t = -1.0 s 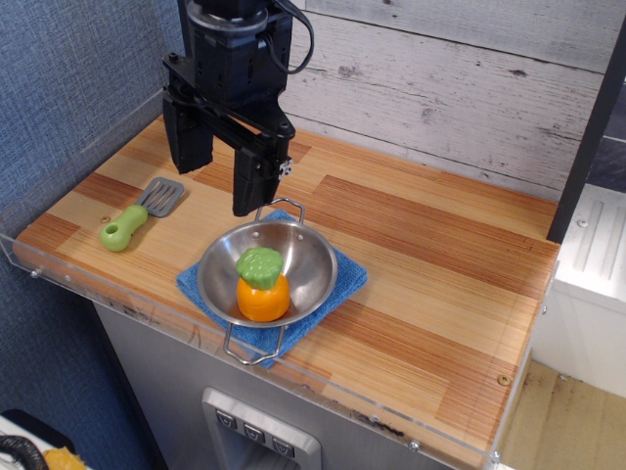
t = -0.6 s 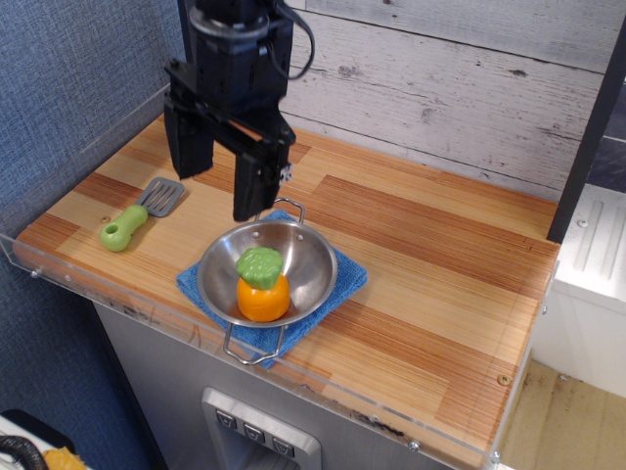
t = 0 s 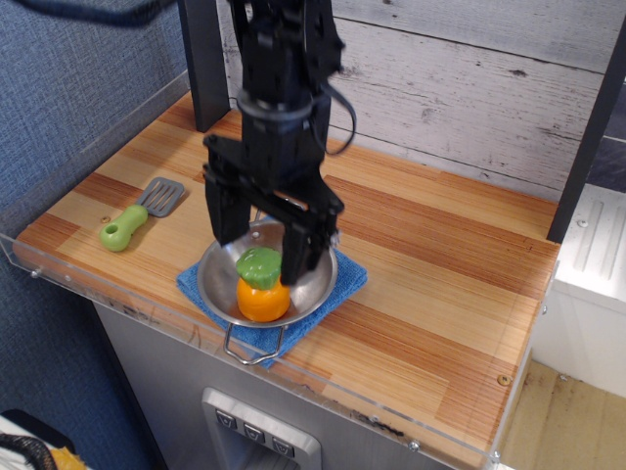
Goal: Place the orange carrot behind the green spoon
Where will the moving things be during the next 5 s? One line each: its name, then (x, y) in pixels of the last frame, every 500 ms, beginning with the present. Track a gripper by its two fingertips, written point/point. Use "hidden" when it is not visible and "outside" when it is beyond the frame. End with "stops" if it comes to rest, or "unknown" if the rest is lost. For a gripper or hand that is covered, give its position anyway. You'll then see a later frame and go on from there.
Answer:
orange toy carrot with green top: (262, 286) (262, 286) (260, 286) (277, 253) (280, 199) (238, 150) (224, 138) (222, 156) stops
black robot gripper: (233, 238)/(296, 278) (230, 259)/(283, 304) (237, 265)/(291, 305) (255, 234)/(300, 265) (261, 185)/(297, 206) (220, 140)/(254, 157) (205, 129)/(240, 147) (205, 150)/(239, 163) (204, 157)/(245, 171) (203, 132)/(253, 153) (223, 117)/(280, 149)

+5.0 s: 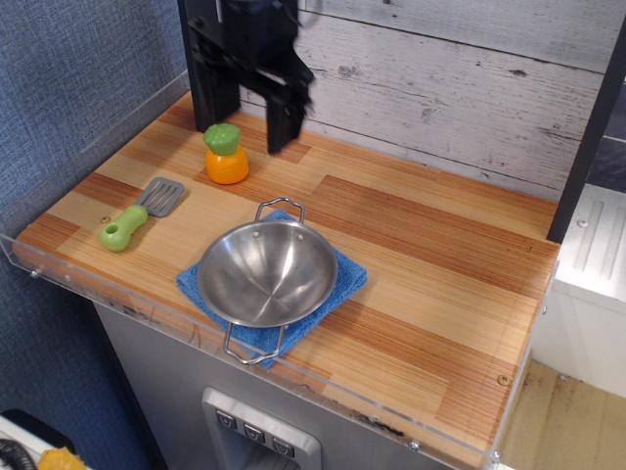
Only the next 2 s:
black robot gripper: (223, 117)/(280, 149) (225, 150)/(285, 183) (217, 171)/(280, 195) (200, 181)/(259, 213) (192, 191)/(249, 227)

